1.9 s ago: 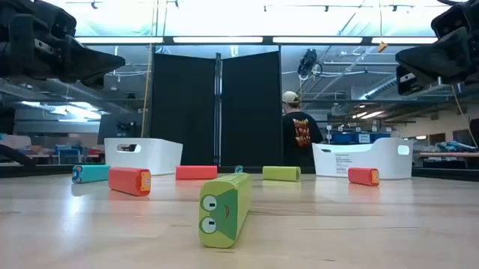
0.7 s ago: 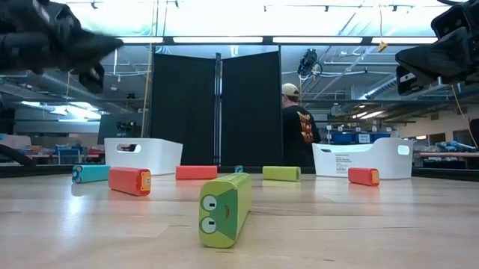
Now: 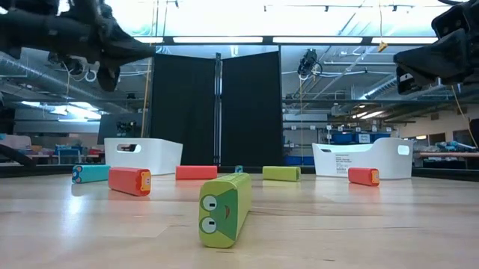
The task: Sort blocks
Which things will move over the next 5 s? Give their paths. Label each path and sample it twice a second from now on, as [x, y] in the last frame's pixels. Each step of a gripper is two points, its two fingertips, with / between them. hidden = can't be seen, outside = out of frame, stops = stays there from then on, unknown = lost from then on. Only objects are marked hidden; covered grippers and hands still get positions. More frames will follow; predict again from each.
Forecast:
teal block: [93, 173] [93, 173] [93, 173] [93, 173] [91, 174] [85, 176] [87, 172] [115, 148] [144, 125] [154, 117] [152, 121]
robot's left gripper: [157, 56]/[157, 55] [141, 119]/[150, 109] [108, 147]/[124, 145] [94, 160]/[112, 160] [78, 171]/[97, 173] [84, 183]/[94, 184] [98, 173]/[107, 173] [171, 101]/[178, 99] [155, 111]/[161, 111] [148, 124]/[154, 124] [154, 123]/[160, 123]
robot's right gripper: [393, 61]/[391, 62] [386, 41]/[384, 42] outside outside outside outside outside outside [385, 6]/[383, 9] [359, 18]/[357, 21] [330, 23]/[329, 26]

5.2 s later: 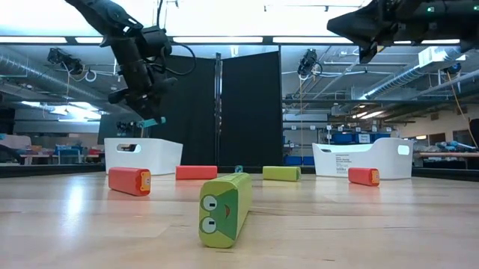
red block: [196, 173] [196, 173] [196, 173] [196, 173] [196, 173] [196, 173] [173, 151] [88, 66] hidden hidden hidden
robot's left gripper: [153, 124]/[158, 123] [148, 131]/[157, 131] [162, 106]/[172, 103] [160, 46]/[167, 36] [161, 30]/[167, 17] [159, 20]/[164, 5] [157, 14]/outside [154, 20]/[160, 4] [156, 15]/outside [159, 9]/outside [159, 9]/outside
robot's right gripper: [325, 25]/[324, 27] [324, 25]/[322, 31] [310, 43]/[308, 54] [239, 96]/[239, 97] [206, 159]/[206, 156] [196, 181]/[195, 177] [185, 171]/[185, 170] [45, 9]/[50, 15] outside outside outside

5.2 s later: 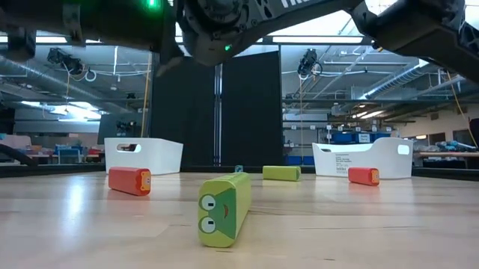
lime green block: hidden hidden hidden hidden hidden hidden hidden hidden hidden [163, 117] [241, 111]
robot's left gripper: [160, 9]/outside [160, 9]/outside [159, 11]/outside [151, 38]/[158, 26] [99, 97]/[105, 93] outside outside outside outside [75, 146]/[76, 146] [265, 93]/[268, 91]
robot's right gripper: outside outside outside outside [215, 26]/[218, 34] [263, 22]/[264, 30] [262, 23]/[264, 31] [262, 22]/[264, 30] [262, 24]/[264, 31] outside outside

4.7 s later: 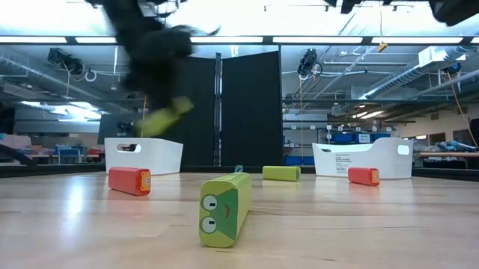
lime green block: [163, 117] [293, 107] [341, 121] hidden hidden hidden hidden hidden hidden hidden hidden
robot's left gripper: [177, 117]/[180, 116] [298, 102]/[302, 100] [343, 115]/[347, 113] [334, 116]/[352, 104] [291, 68]/[302, 56] [214, 26]/[219, 8] [182, 6]/outside outside outside outside outside
robot's right gripper: outside outside outside outside outside [294, 6]/[297, 14] [280, 64]/[287, 70] [239, 122]/[249, 124] [260, 109]/[270, 113] outside/[474, 87] outside

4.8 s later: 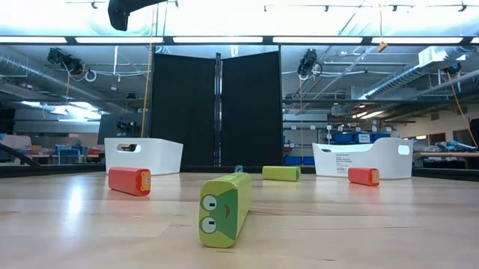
teal block: hidden hidden hidden hidden hidden hidden [282, 84] [179, 85] [145, 111] hidden hidden
robot's left gripper: outside outside outside outside outside outside outside outside outside outside [169, 51]/[173, 36]
robot's right gripper: outside outside outside outside outside outside [231, 68]/[238, 74] [171, 79]/[177, 84] [139, 103]/[145, 109] [156, 83]/[164, 90] [242, 47]/[246, 54]

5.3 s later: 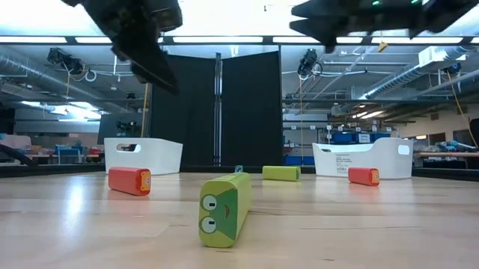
green frog block: [225, 208] [225, 208] [225, 208] [225, 208] [225, 208] [241, 204] [281, 195] [348, 111] [351, 109] [349, 139] hidden
robot's left gripper: [178, 94]/[174, 83] [234, 96]/[225, 89] [251, 109]/[235, 107] [259, 104]/[218, 111] [260, 131]/[199, 144] [261, 184]/[195, 205] [260, 212]/[241, 219] [349, 116]/[349, 119] [353, 102]/[357, 101] [347, 128]/[357, 124] [345, 70]/[357, 63]
robot's right gripper: [288, 12]/[287, 25] outside/[314, 16] outside outside outside outside outside outside outside outside outside

